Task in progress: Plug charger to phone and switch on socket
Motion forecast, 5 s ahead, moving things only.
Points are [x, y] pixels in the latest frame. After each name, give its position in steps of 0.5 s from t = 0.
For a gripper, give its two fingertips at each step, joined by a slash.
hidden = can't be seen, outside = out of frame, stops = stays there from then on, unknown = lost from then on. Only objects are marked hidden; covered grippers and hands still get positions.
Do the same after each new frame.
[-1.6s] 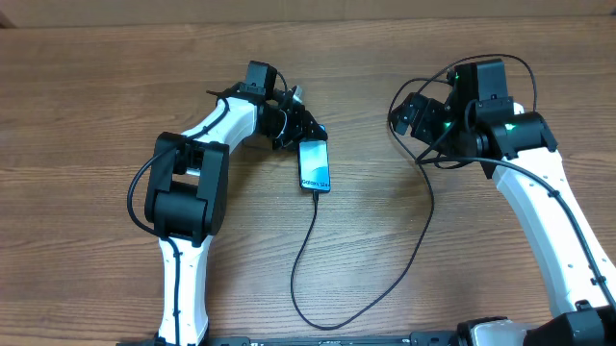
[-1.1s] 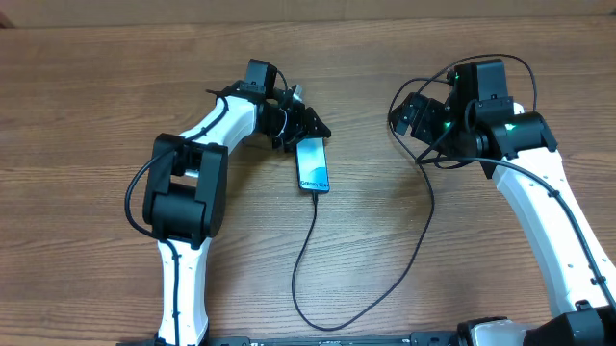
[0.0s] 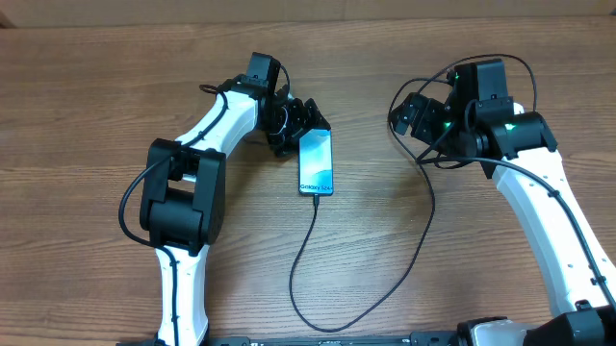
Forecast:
robot's left gripper: [300, 149]/[326, 128] [296, 149]/[327, 126] [260, 156]/[299, 145] [207, 97]/[260, 92] [201, 94]/[255, 89] stops
robot's right gripper: [395, 117]/[436, 137] [395, 117]/[436, 137] [395, 119]/[436, 139] [395, 119]/[436, 139] [395, 121]/[437, 141] [451, 93]/[494, 119] [548, 102]/[579, 134] [534, 99]/[564, 125] [527, 110]/[557, 134] [521, 115]/[551, 138] [508, 116]/[537, 138]

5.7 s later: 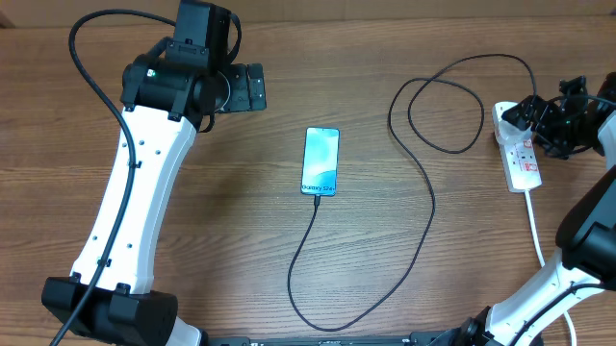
robot's right gripper: [505, 117]/[534, 138] [503, 118]/[532, 140] [500, 119]/[529, 140] [498, 120]/[528, 141] [497, 121]/[526, 141] [494, 121]/[523, 141] [497, 125]/[524, 150] [530, 118]/[563, 148] [539, 107]/[581, 135] stops

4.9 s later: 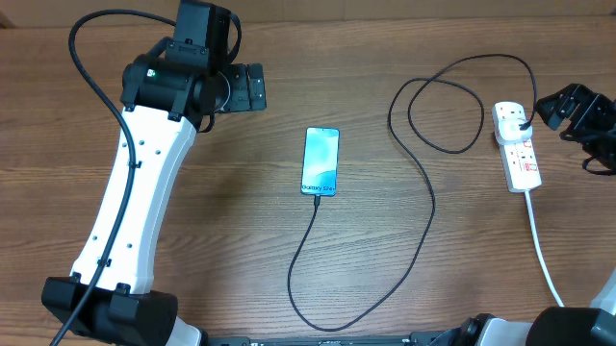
robot's left gripper: [200, 95]/[255, 89] [200, 95]/[255, 89] [193, 94]/[248, 88] [184, 84]/[241, 77] [185, 107]/[240, 104] [165, 146]/[217, 146] [154, 174]/[201, 171] [160, 193]/[201, 187] [160, 211]/[199, 195] [159, 208]/[207, 199] [162, 204]/[214, 202]

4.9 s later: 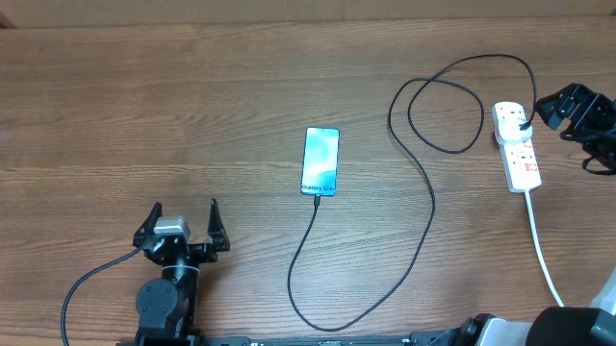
robot's right gripper: [539, 107]/[581, 135] [539, 107]/[581, 135] [539, 107]/[581, 135] [539, 107]/[581, 135] [539, 107]/[581, 135] [539, 107]/[581, 135] [528, 86]/[574, 107] [457, 109]/[507, 107] [425, 177]/[472, 163] [419, 201]/[464, 187] [418, 209]/[463, 194]

